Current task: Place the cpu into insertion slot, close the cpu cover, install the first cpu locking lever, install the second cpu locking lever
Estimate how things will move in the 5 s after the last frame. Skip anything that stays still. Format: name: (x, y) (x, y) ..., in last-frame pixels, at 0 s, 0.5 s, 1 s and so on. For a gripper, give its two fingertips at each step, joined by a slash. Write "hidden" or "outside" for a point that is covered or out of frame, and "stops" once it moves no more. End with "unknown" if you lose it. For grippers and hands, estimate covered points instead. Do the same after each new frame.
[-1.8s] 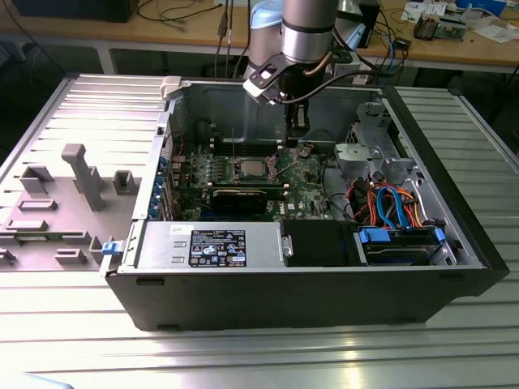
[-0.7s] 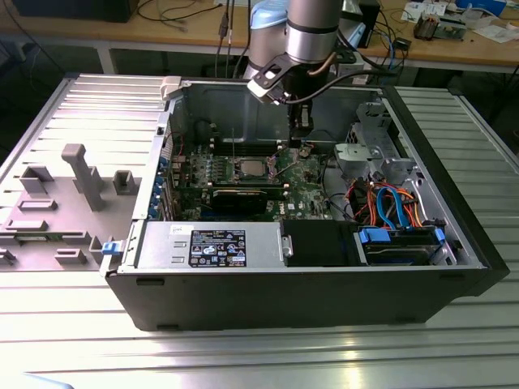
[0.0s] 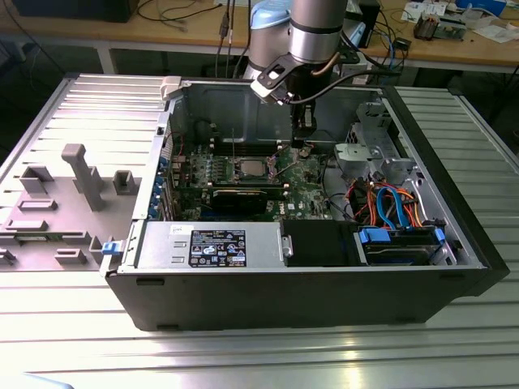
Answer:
gripper: (296, 151)/(296, 151) (297, 151)/(297, 151) (299, 151)/(299, 151) (301, 151)/(301, 151) (302, 151)/(302, 151) (302, 151)/(302, 151) (303, 152)/(303, 152) (304, 154)/(304, 153) stops

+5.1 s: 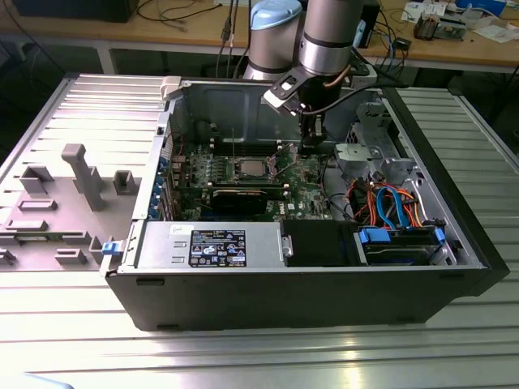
gripper: (304, 157)/(304, 157) (304, 157)/(304, 157) (302, 157)/(302, 157) (301, 157)/(301, 157) (300, 158)/(300, 157) (298, 158)/(298, 157) (297, 158)/(297, 157) (296, 158)/(296, 158) stops

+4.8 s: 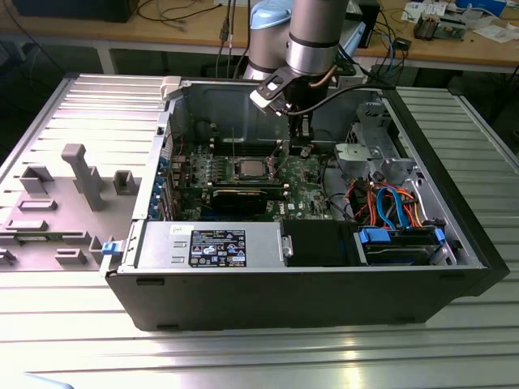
gripper: (293, 158)/(293, 158) (292, 158)/(292, 158) (291, 158)/(291, 158) (290, 158)/(290, 158) (289, 158)/(289, 158) (288, 158)/(288, 158) (287, 158)/(287, 158) (287, 158)/(287, 158) (286, 158)/(286, 158) (285, 158)/(285, 158) (282, 158)/(282, 158)

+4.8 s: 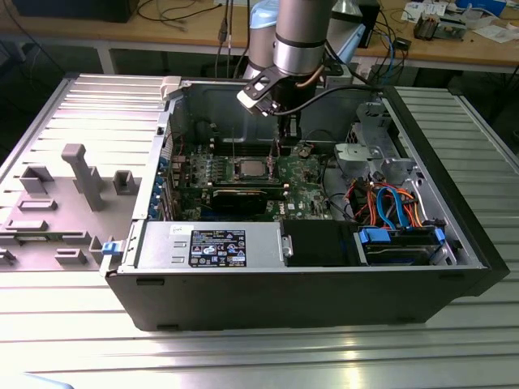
metal CPU socket cover: (273, 156) (273, 156) (272, 156) (268, 158) (257, 164) (253, 167) stops
gripper: (283, 158)/(283, 158) (282, 158)/(282, 158) (281, 158)/(281, 158) (280, 158)/(280, 158) (278, 158)/(278, 158) (277, 158)/(277, 158) (276, 159)/(276, 158) (274, 159)/(274, 159) (273, 159)/(273, 159) (271, 160)/(270, 160) (269, 161)/(269, 160)

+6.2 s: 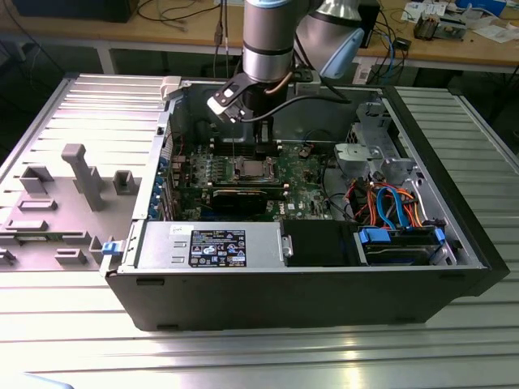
gripper: (259, 163)/(259, 163) (258, 163)/(258, 163) (258, 163)/(258, 163) (254, 164)/(254, 164) (248, 166)/(248, 165) (247, 168)/(247, 167) (243, 168)/(243, 168) stops

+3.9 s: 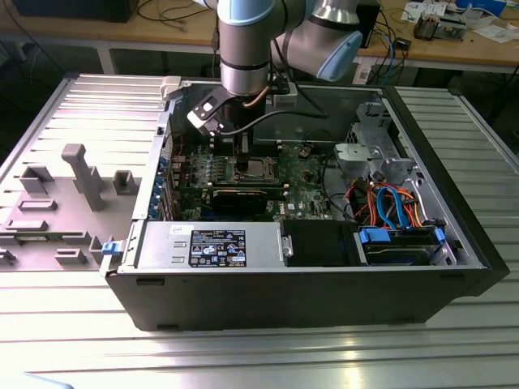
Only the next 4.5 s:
gripper: (242, 172)/(242, 172) (242, 173)/(242, 173) (242, 172)/(242, 172) (246, 172)/(246, 172) (253, 172)/(253, 172) (254, 172)/(254, 172) (254, 172)/(254, 172) (254, 171)/(254, 171) (254, 169)/(254, 169) (254, 166)/(254, 166)

